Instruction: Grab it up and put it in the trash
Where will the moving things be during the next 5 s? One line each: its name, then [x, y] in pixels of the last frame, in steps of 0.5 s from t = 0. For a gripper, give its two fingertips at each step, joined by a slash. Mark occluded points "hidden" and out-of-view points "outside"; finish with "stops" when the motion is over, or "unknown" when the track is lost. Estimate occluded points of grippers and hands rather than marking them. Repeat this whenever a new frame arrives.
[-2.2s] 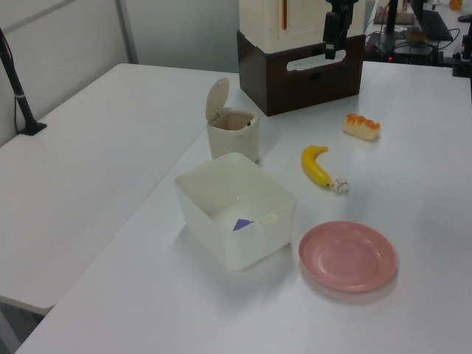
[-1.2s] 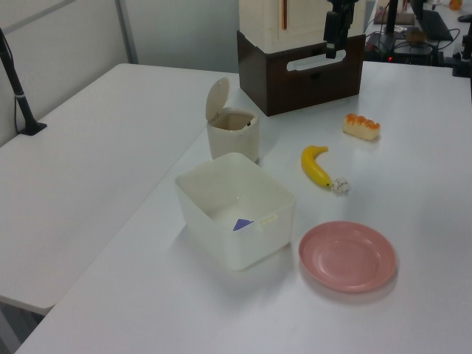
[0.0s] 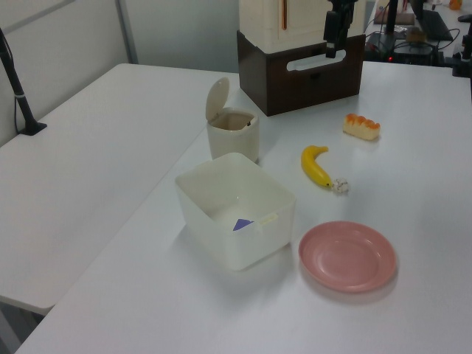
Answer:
gripper: [341, 46]/[330, 58] [339, 46]/[329, 57] [339, 53]/[328, 65] [333, 90]/[324, 104] [342, 110]/[334, 125] [355, 127]/[348, 143] [357, 148]/[351, 164] [353, 164]/[349, 182] [350, 169]/[346, 188] [348, 174]/[345, 191] [346, 177]/[343, 193]

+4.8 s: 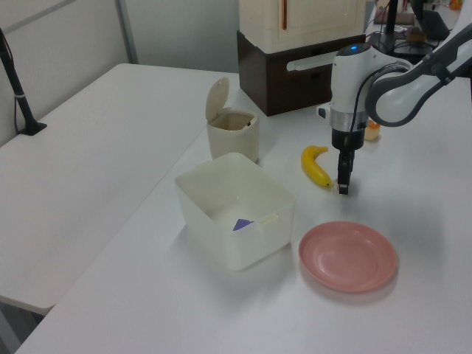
crumpled paper ball: [340, 186] [340, 186] [340, 186] [339, 185] [330, 175] [306, 135] [278, 117] [262, 104] [253, 105] [241, 105] hidden
gripper: [347, 176]/[344, 193] [344, 180]/[341, 196] [340, 184]/[338, 195] [339, 187]/[338, 192] [330, 177]/[329, 182] [307, 137]/[305, 142] [279, 118]/[276, 123] [262, 105]/[259, 110] [254, 107]/[251, 111] [242, 105]/[238, 110] [241, 105]/[233, 116]

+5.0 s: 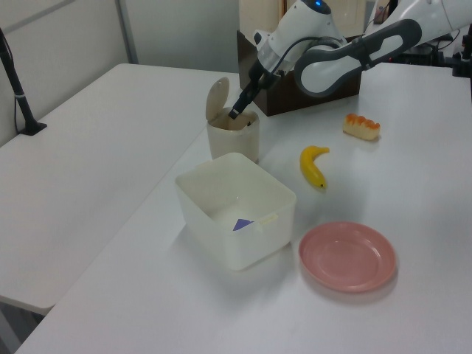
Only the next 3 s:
gripper: [242, 104]/[232, 116] [248, 90]/[236, 104] [252, 65]/[241, 76] [249, 67]/[244, 72] [302, 48]/[290, 60] [339, 37]/[325, 50] [348, 40]/[334, 51]

